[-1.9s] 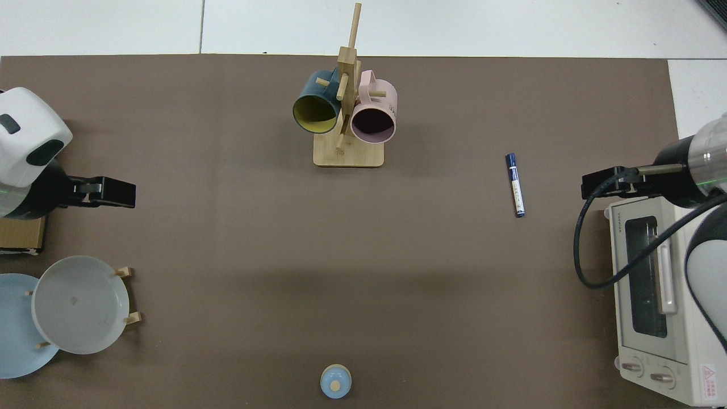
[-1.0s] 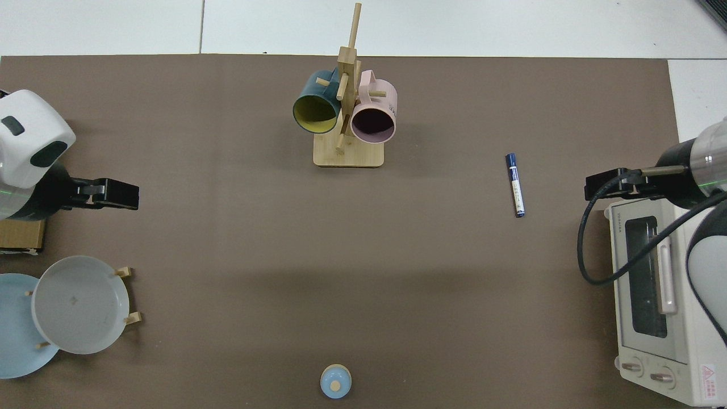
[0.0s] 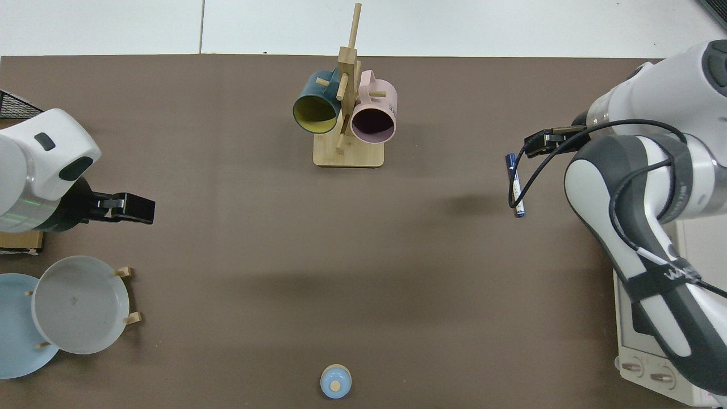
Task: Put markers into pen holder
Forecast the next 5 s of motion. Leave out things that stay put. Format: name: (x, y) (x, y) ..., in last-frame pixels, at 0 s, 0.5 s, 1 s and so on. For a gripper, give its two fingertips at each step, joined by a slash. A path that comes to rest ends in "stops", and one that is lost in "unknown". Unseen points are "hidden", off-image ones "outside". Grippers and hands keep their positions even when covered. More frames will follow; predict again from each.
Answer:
blue and white marker: (516, 185) (516, 185) hidden hidden hidden hidden (504, 190) (475, 211) (405, 232) (381, 221) (365, 218)
robot's left gripper: (149, 218)/(89, 218) (153, 224)/(95, 224) (155, 226)/(97, 226) (156, 227)/(98, 227) (156, 227)/(98, 227) (161, 224)/(104, 224) (159, 206)/(103, 202) (158, 213)/(109, 187) (188, 232)/(154, 187) (246, 261)/(219, 208) (292, 275)/(267, 219)
robot's right gripper: (578, 153)/(531, 153) (551, 161)/(509, 162) (534, 166)/(496, 167) (529, 166)/(495, 168) (511, 168)/(504, 168) (507, 160)/(500, 159) (508, 164)/(500, 163) (488, 184)/(480, 182) (422, 212)/(415, 206) (392, 206)/(386, 198) (372, 215)/(366, 206)

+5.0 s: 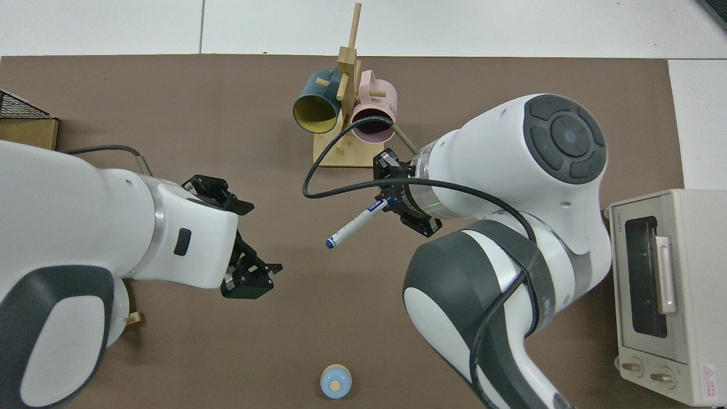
blue and white marker: (363, 218) (335, 234) (335, 234) (335, 234) (337, 236) (304, 230) (251, 222) (169, 217) (79, 205) hidden hidden
robot's left gripper: (293, 275)/(268, 219) (314, 278)/(291, 224) (312, 266)/(300, 239) (310, 259)/(305, 247) (307, 257)/(302, 246) (279, 251)/(274, 240) (228, 242)/(223, 232) (134, 234)/(130, 222) (40, 220)/(38, 207) outside outside
robot's right gripper: (369, 216)/(364, 208) (360, 222)/(355, 214) (358, 224)/(353, 216) (359, 226)/(354, 217) (401, 238)/(368, 193) (542, 212)/(491, 190) (607, 193)/(548, 193) (618, 192)/(560, 190) stops

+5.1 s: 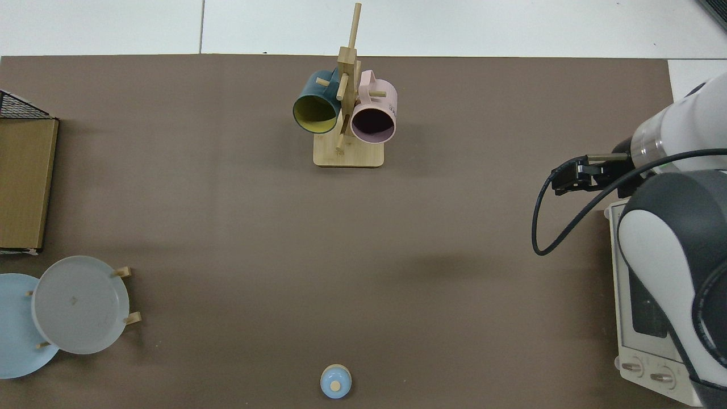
robot's left gripper: outside outside outside outside outside outside (103, 185)/(42, 166) (154, 187)/(93, 189) (153, 190)/(90, 194) (135, 190)/(70, 196) (128, 190)/(62, 197)

